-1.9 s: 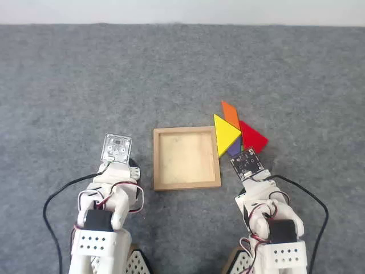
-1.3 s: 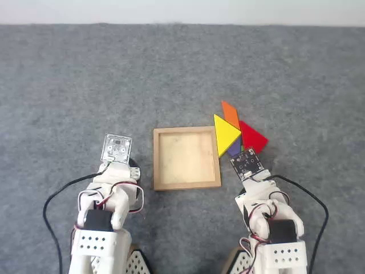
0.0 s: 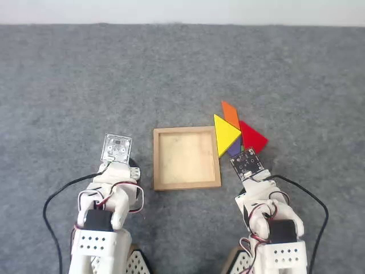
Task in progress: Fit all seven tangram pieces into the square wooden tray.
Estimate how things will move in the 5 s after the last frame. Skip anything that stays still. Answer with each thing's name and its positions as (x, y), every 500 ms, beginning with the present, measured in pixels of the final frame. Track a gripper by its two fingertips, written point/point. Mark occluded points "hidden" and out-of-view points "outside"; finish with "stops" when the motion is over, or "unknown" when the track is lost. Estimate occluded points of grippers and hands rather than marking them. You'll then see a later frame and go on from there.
right gripper: (248, 183)/(252, 181) (248, 183)/(252, 181) (248, 183)/(252, 181) (248, 183)/(252, 181) (248, 183)/(252, 181) (248, 183)/(252, 181) (248, 183)/(252, 181) (250, 182)/(254, 180) (263, 179)/(267, 178) (270, 173)/(274, 171) (257, 142)/(261, 141)

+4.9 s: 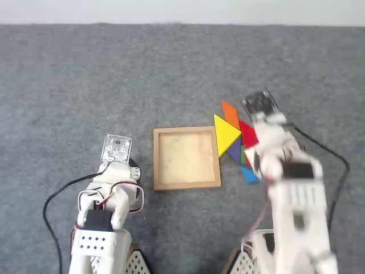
red large triangle: (252, 142) (252, 142) (252, 140) (244, 122) (247, 122) (247, 122) (247, 121) (247, 120) (247, 120) (252, 122) (256, 124)
orange parallelogram: (231, 116) (231, 116) (231, 116) (215, 109) (214, 108) (214, 108) (214, 107) stops
right gripper: (259, 144)/(264, 143) (247, 135)/(251, 132) (246, 141)/(250, 139) (245, 138)/(249, 136) (255, 133)/(259, 131) (243, 130)/(250, 123) (243, 130)/(254, 118) (243, 130)/(256, 115) (243, 129)/(256, 113) (248, 130)/(260, 114) (253, 132)/(265, 115)

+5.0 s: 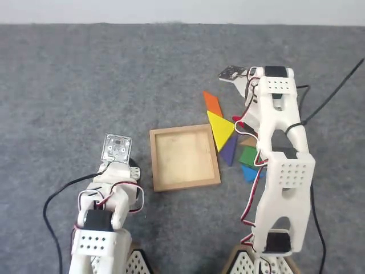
red large triangle: (256, 124) (256, 124) (257, 125) (257, 126) (253, 121) (213, 134) (191, 144) (174, 153) stops
right gripper: (253, 132)/(265, 115) (253, 133)/(265, 116) (253, 134)/(265, 117) (254, 134)/(265, 118) (249, 128)/(261, 113) (206, 138)/(223, 127) (184, 147)/(203, 138) (166, 153)/(186, 145) (169, 144)/(188, 135) (203, 135)/(216, 131) (197, 157)/(202, 154)

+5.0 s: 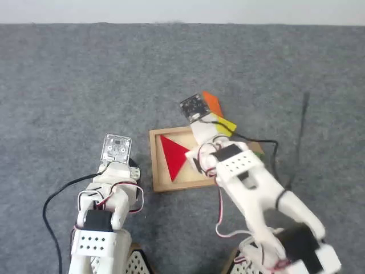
red large triangle: (174, 156) (170, 155) (167, 156) stops
yellow large triangle: (221, 130) (221, 130) (221, 130) (221, 130) (221, 130) (220, 131) (224, 129) (230, 125) stops
right gripper: (197, 157)/(202, 154) (185, 157)/(189, 154) (192, 154)/(197, 152) (207, 139)/(211, 137) (220, 123)/(225, 121) (214, 132)/(219, 129) (216, 134)/(224, 129) (225, 132)/(236, 124) (225, 130)/(238, 120) (225, 128)/(239, 116) (225, 127)/(240, 114)

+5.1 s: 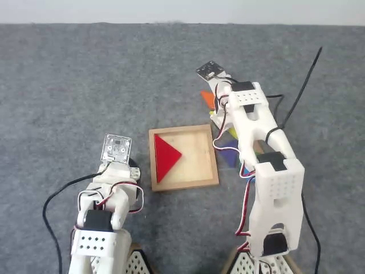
yellow large triangle: (231, 123) (233, 123) (236, 125) (237, 125) (236, 125) (235, 125) (235, 125) (237, 121) (240, 119) (236, 117) (223, 120)
right gripper: (225, 127)/(240, 114) (224, 122)/(240, 109) (229, 128)/(244, 115) (230, 130)/(245, 116) (231, 130)/(245, 117) (220, 125)/(238, 113) (227, 128)/(242, 115) (232, 125)/(245, 115) (235, 120)/(245, 113) (232, 113)/(240, 109) (218, 114)/(225, 112)

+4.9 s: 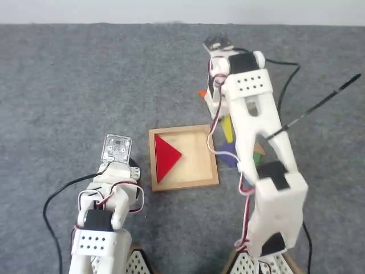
yellow large triangle: (228, 119) (202, 126) (181, 134) (181, 139) (185, 143) (192, 148) (188, 135) (182, 133) stops
right gripper: (223, 112)/(230, 110) (198, 123)/(205, 122) (178, 133)/(184, 133) (176, 137)/(186, 137) (179, 139)/(191, 139) (188, 144)/(195, 144) (184, 134)/(191, 136) (178, 134)/(189, 138) (174, 137)/(188, 141) (172, 138)/(183, 137) (173, 140)/(178, 136)

